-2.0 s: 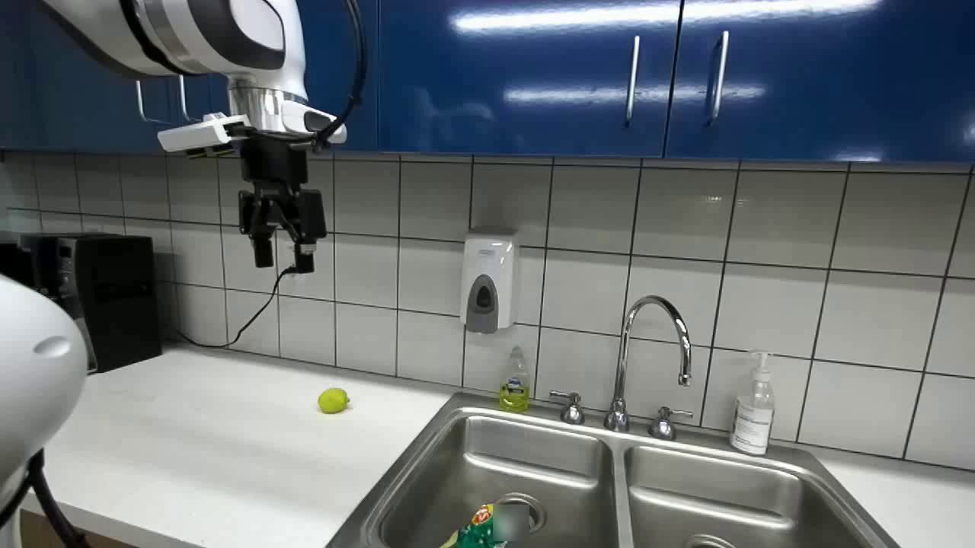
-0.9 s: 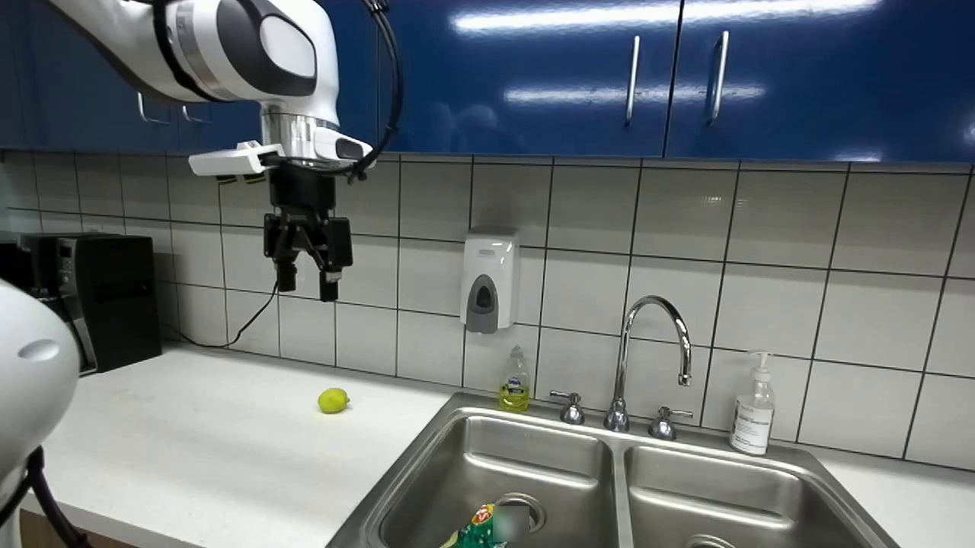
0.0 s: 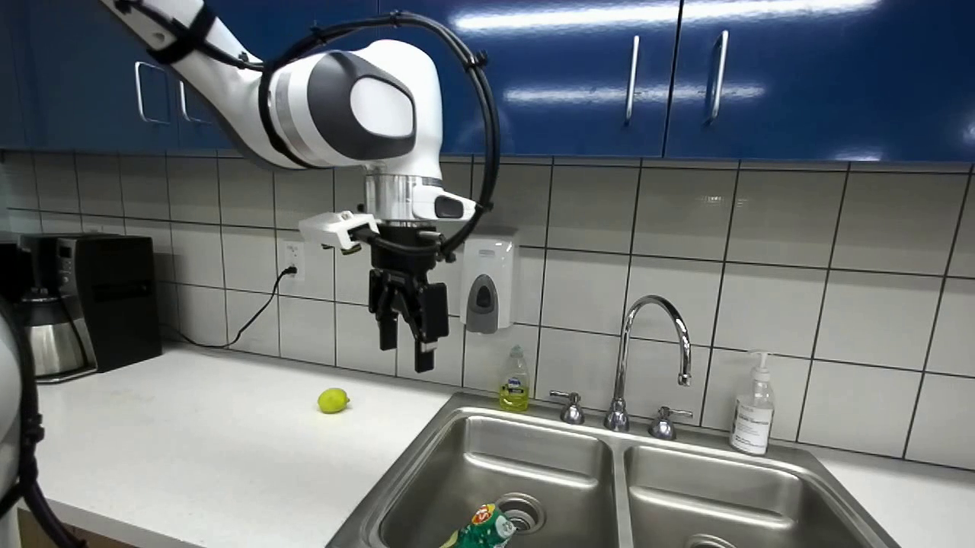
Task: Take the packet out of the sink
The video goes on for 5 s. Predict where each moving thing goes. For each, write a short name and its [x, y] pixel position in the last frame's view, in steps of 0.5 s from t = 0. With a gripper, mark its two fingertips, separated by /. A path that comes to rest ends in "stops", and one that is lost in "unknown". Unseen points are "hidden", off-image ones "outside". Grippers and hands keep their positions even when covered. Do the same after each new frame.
gripper: [426, 368]/[388, 350] [463, 428]/[426, 405] [487, 475]/[448, 451] [495, 502]/[456, 480] [495, 517]/[456, 497] [496, 537]/[457, 518] [493, 544]/[456, 525] [493, 540]/[457, 523] [482, 539]/[465, 531] [478, 531]/[476, 530] [479, 529]/[478, 529]

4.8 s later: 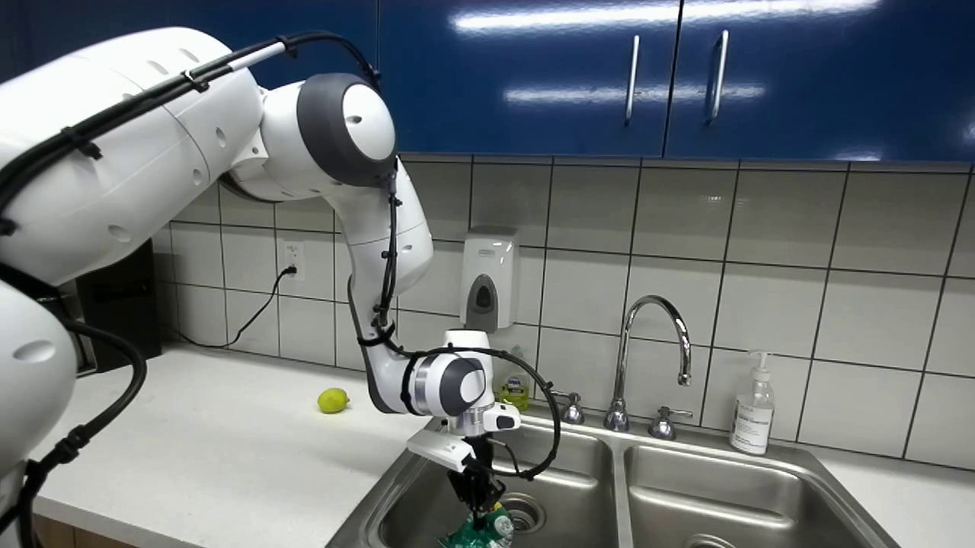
green chip packet: [478, 536] [478, 536] [480, 534] [487, 513] [477, 473] [463, 434] [412, 433] [361, 431] [323, 438] [304, 456] [298, 469]
gripper: [479, 529]/[478, 529] [479, 529]/[478, 529] [480, 527]/[479, 527] [485, 506]/[484, 505] [482, 461]/[482, 461] [461, 427]/[460, 427] [423, 418]/[422, 418] [365, 416]/[364, 415] [315, 425]/[314, 425] [301, 445]/[301, 445] [297, 458]/[296, 458]

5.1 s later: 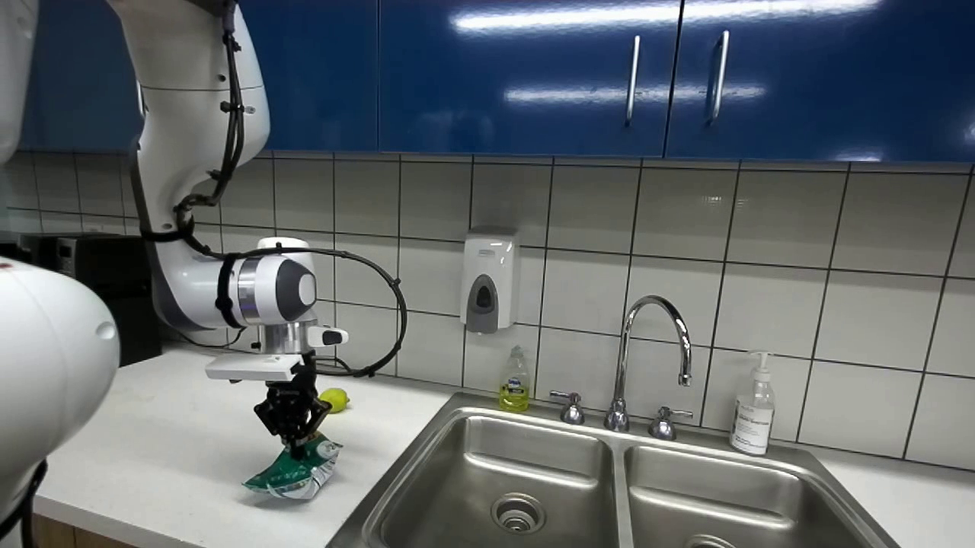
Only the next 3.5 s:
gripper: [296, 459]/[295, 459] [298, 463]/[292, 463] [315, 449]/[280, 449] [326, 422]/[278, 422] [325, 410]/[282, 407] [318, 401]/[275, 396] [300, 387]/[257, 382] [294, 369]/[251, 366]

